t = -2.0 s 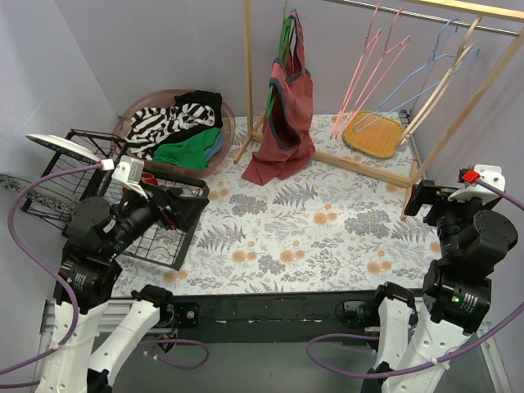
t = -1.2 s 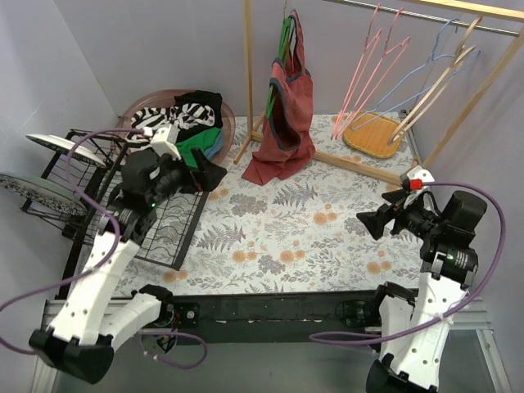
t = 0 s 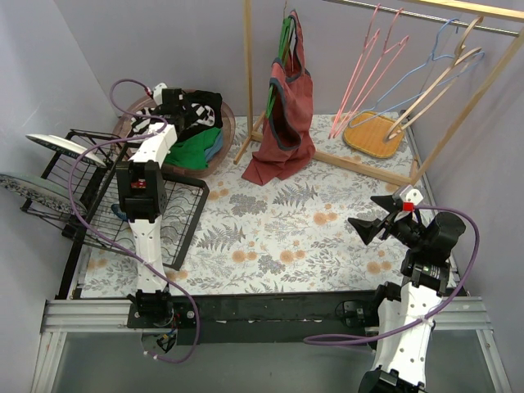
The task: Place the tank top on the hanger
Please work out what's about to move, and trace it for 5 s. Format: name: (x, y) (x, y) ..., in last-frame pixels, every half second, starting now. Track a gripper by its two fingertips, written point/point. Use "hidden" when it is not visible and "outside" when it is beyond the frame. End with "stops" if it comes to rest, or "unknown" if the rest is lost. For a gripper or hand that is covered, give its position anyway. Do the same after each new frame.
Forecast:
black and white striped tank top: (165, 125) (167, 124) (165, 100) (179, 109) (206, 157) (231, 225) (241, 256) stops
robot's left gripper: (175, 129)/(191, 118) (180, 122)/(181, 122) (151, 41)/(152, 40) (157, 11)/(158, 10) (165, 34)/(165, 34) (244, 126)/(244, 125) (242, 199)/(244, 197) (224, 215)/(240, 209) (207, 226)/(227, 216) (216, 242)/(232, 231) (223, 233)/(229, 229)
robot's right gripper: (350, 216)/(371, 197) (351, 215)/(373, 196) (352, 215)/(374, 196) (351, 216)/(373, 198) (350, 218)/(371, 199) (348, 220)/(368, 200) (329, 231)/(338, 206) (296, 263)/(293, 240) (272, 254)/(272, 241) (277, 243)/(277, 243) (303, 224)/(303, 224)

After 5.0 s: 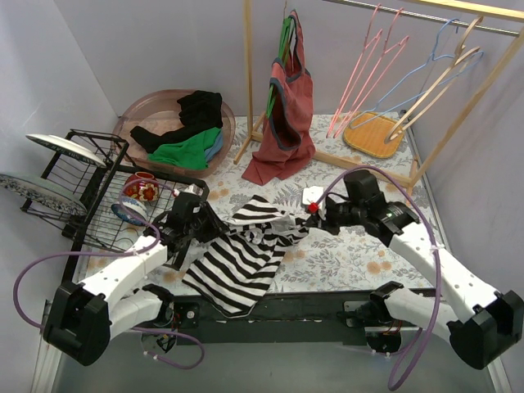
black and white striped tank top: (244, 255) (267, 240) (282, 233) (281, 253) stops
pink wire hanger: (357, 80) (358, 80) (357, 80) (358, 80) (358, 80) (358, 80) (358, 80) (358, 79) (368, 78) (367, 72) (364, 66)
robot's left gripper: (224, 231)/(228, 228) (231, 174)/(232, 174) (239, 181)/(240, 181) (244, 236)/(246, 236) (239, 206)/(254, 209) (278, 136)/(293, 142) (326, 109)/(342, 111) (334, 108)/(343, 110) (343, 108)/(345, 109) (342, 104)/(344, 105) (341, 100)/(343, 101)
robot's right gripper: (305, 223)/(305, 223) (348, 191)/(348, 191) (362, 188)/(362, 188) (350, 230)/(351, 228) (344, 228)/(359, 209) (340, 224)/(352, 206) (340, 225)/(353, 206) (342, 224)/(355, 205) stops

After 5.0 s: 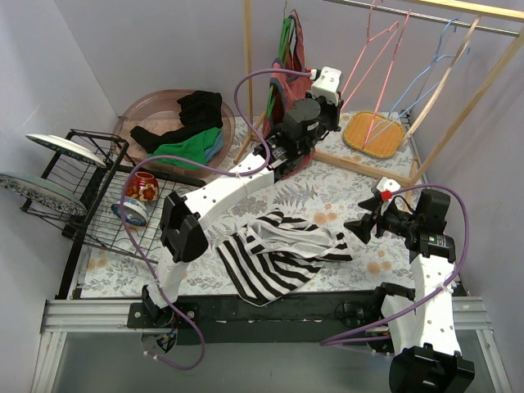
pink wire hanger: (364, 66) (359, 68) (356, 67) (357, 62) (353, 55) (340, 63) (299, 120) (279, 202) (287, 230) (298, 234) (318, 234)
robot's left gripper: (340, 100)/(343, 101) (334, 98)/(336, 98) (332, 103)/(334, 104) (331, 103)/(333, 103) (330, 102)/(332, 103) (317, 106)/(319, 107) (265, 151)/(267, 153) (239, 216)/(240, 217) (243, 242)/(244, 244) (253, 241)/(254, 243) (253, 231)/(265, 245)
robot's right gripper: (344, 223)/(358, 204) (344, 223)/(358, 204) (344, 223)/(358, 204) (345, 223)/(358, 204) (344, 224)/(358, 205) (344, 226)/(357, 206) (341, 235)/(351, 213) (337, 240)/(341, 214) (325, 239)/(324, 212) (318, 240)/(316, 223) (332, 229)/(332, 229)

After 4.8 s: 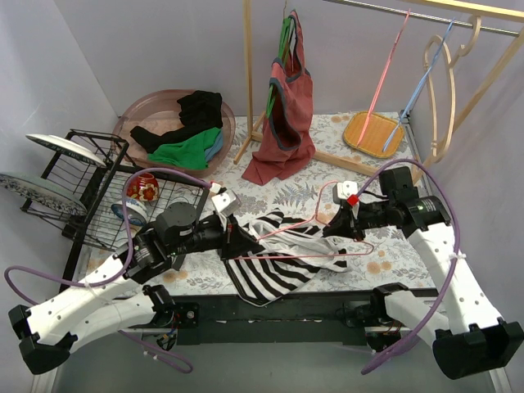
pink wire hanger: (309, 237) (335, 229) (338, 233) (337, 235) (331, 234) (321, 228) (310, 219) (305, 214) (302, 223) (301, 225) (286, 224)
robot's left gripper: (258, 242)/(259, 243) (239, 232)/(262, 238) (237, 230)/(255, 230) (245, 226)/(252, 226) (252, 220)/(253, 220) (260, 213)/(262, 213) (270, 199)/(272, 200) (252, 181)/(277, 200) (277, 209)/(282, 236) (286, 231)/(286, 233) (270, 236)/(271, 238)
robot's right gripper: (322, 231)/(322, 231) (355, 226)/(355, 226) (354, 232)/(354, 232) (352, 233)/(352, 233) (349, 236)/(349, 236) (338, 232)/(338, 232) (324, 215)/(324, 215) (321, 212)/(321, 212) (318, 222)/(318, 222) (318, 222)/(318, 222) (325, 217)/(329, 202)

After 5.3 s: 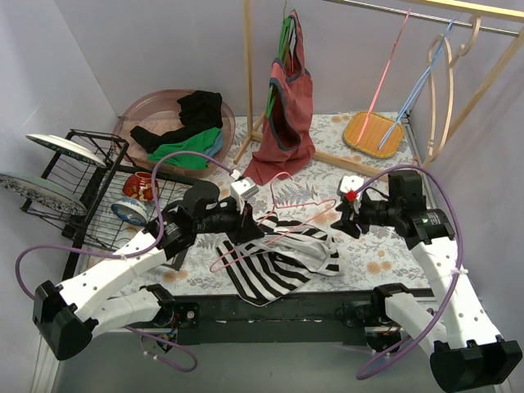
black and white striped tank top: (275, 258) (275, 257) (276, 256) (279, 255) (283, 253) (285, 250) (286, 245) (285, 238) (284, 245) (295, 245) (302, 250)
pink wire hanger: (274, 223) (275, 214) (274, 208) (273, 211) (275, 220) (279, 222) (283, 219) (283, 198) (288, 203) (302, 196) (314, 206)
robot's left gripper: (264, 233)/(265, 234) (265, 223)/(267, 224) (265, 219)/(266, 220) (262, 222)/(263, 224) (259, 234)/(260, 235) (259, 229)/(260, 230) (267, 235)/(268, 237) (267, 205)/(268, 207) (272, 216)/(273, 217) (287, 206)/(287, 208) (297, 212)/(298, 213)
robot's right gripper: (330, 225)/(335, 209) (320, 253)/(325, 233) (326, 241)/(335, 225) (342, 224)/(342, 224) (348, 199)/(348, 199) (347, 193)/(347, 193) (336, 183)/(336, 183) (341, 210)/(342, 205) (343, 214)/(349, 188) (332, 199)/(332, 174) (324, 192)/(324, 192)

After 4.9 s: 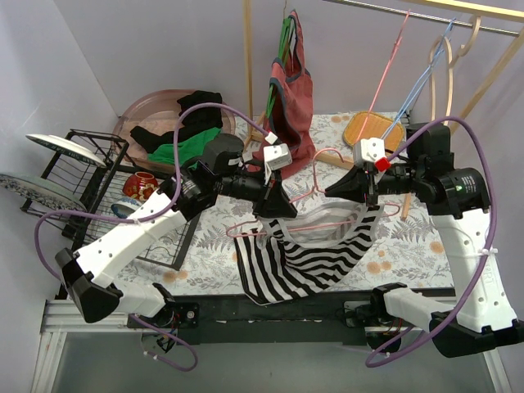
black and white striped tank top: (301, 250) (303, 249) (304, 249) (306, 249) (305, 249) (303, 250) (303, 250) (302, 251) (296, 250) (296, 209) (301, 155)
pink wire hanger: (314, 206) (314, 206) (315, 204) (318, 205) (320, 205) (320, 206) (320, 207) (316, 208) (290, 206) (285, 159) (290, 97)
robot's left gripper: (297, 212)/(297, 214) (299, 208)/(300, 210) (302, 204)/(302, 206) (298, 207)/(299, 213) (282, 209)/(283, 213) (261, 210)/(264, 217) (260, 200)/(270, 227) (276, 219)/(277, 222) (254, 232)/(255, 234) (251, 199)/(252, 200) (273, 136)/(275, 136)
robot's right gripper: (324, 192)/(324, 192) (324, 201)/(324, 192) (324, 207)/(324, 193) (327, 199)/(327, 199) (329, 197)/(329, 197) (331, 197)/(331, 197) (331, 199)/(331, 199) (330, 201)/(330, 201) (329, 208)/(331, 188) (349, 193)/(363, 171) (342, 220)/(355, 203)

